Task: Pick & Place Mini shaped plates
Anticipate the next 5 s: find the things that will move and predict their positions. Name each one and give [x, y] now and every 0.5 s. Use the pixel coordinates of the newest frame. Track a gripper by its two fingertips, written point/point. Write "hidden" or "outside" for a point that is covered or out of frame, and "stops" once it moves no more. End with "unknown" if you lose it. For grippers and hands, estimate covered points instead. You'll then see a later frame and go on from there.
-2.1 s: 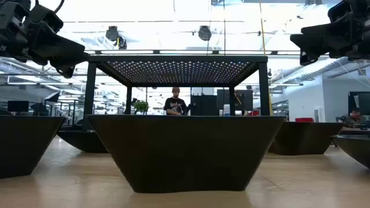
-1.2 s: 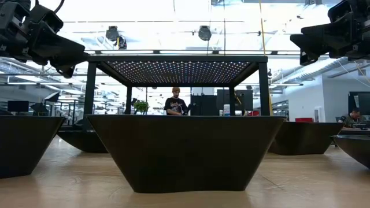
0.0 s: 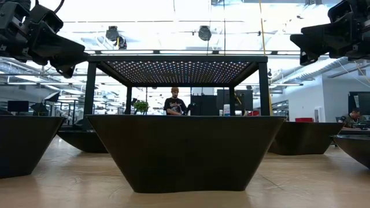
robot's right gripper: [300, 43]/[292, 48] [300, 43]/[292, 48] [300, 43]/[292, 48] [300, 43]/[292, 48] [300, 40]/[292, 50] [304, 11]/[291, 28] [327, 24]/[313, 46] outside outside outside outside

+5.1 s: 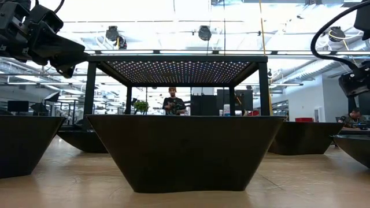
black mini shaped plate: hidden hidden [337, 97] [297, 24] [267, 43] [236, 61] [223, 71] stops
robot's right gripper: outside outside [349, 97]/[349, 97] [298, 19]/[298, 19] [250, 5]/[250, 5] [229, 56]/[229, 56] [228, 67]/[228, 67] [230, 64]/[232, 67] [255, 11]/[252, 23] outside outside

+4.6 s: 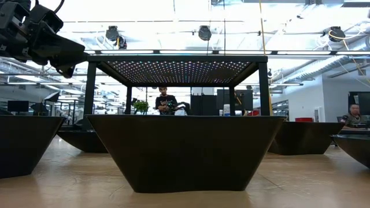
black mini shaped plate: hidden hidden hidden hidden hidden hidden hidden hidden [295, 18] [250, 37] [215, 54]
robot's right gripper: outside outside outside outside outside outside outside outside [260, 4]/[260, 4] [223, 19]/[223, 19] [222, 54]/[222, 55]

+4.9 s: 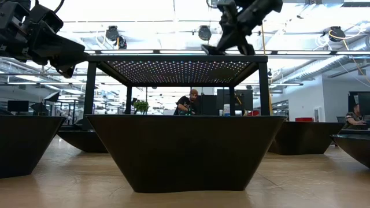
black mini shaped plate: [214, 52] [220, 62] [222, 67] [222, 68] [223, 69] [223, 69] [223, 69] [223, 69] [223, 69] [224, 67] [225, 66]
robot's right gripper: [220, 50]/[220, 50] [224, 56]/[224, 56] [226, 60]/[226, 60] [226, 64]/[226, 64] [226, 55]/[229, 59] [228, 40]/[229, 44] [220, 48]/[221, 49] [219, 63]/[220, 62] [225, 68]/[226, 68] [223, 53]/[223, 53] [238, 48]/[236, 49]

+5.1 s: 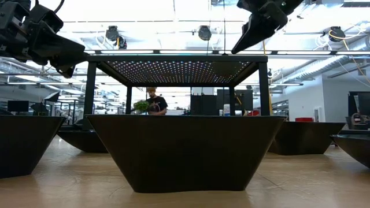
robot's right gripper: [237, 48]/[235, 49] [237, 53]/[235, 55] [234, 57]/[233, 57] [226, 51]/[226, 51] [226, 61]/[227, 60] [228, 60]/[228, 60] [231, 61]/[230, 61] [231, 55]/[230, 56] [273, 34]/[269, 41] outside/[363, 70] outside

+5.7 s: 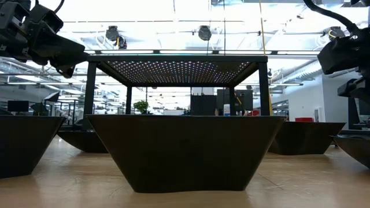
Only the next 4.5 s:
black mini square plate: hidden hidden hidden hidden hidden [345, 69] [291, 55] [236, 41] [228, 38] [227, 44]
robot's right gripper: outside outside outside outside outside [329, 45]/[329, 45] [245, 23]/[245, 23] [238, 39]/[238, 39] [242, 37]/[242, 37] [241, 42]/[241, 42]

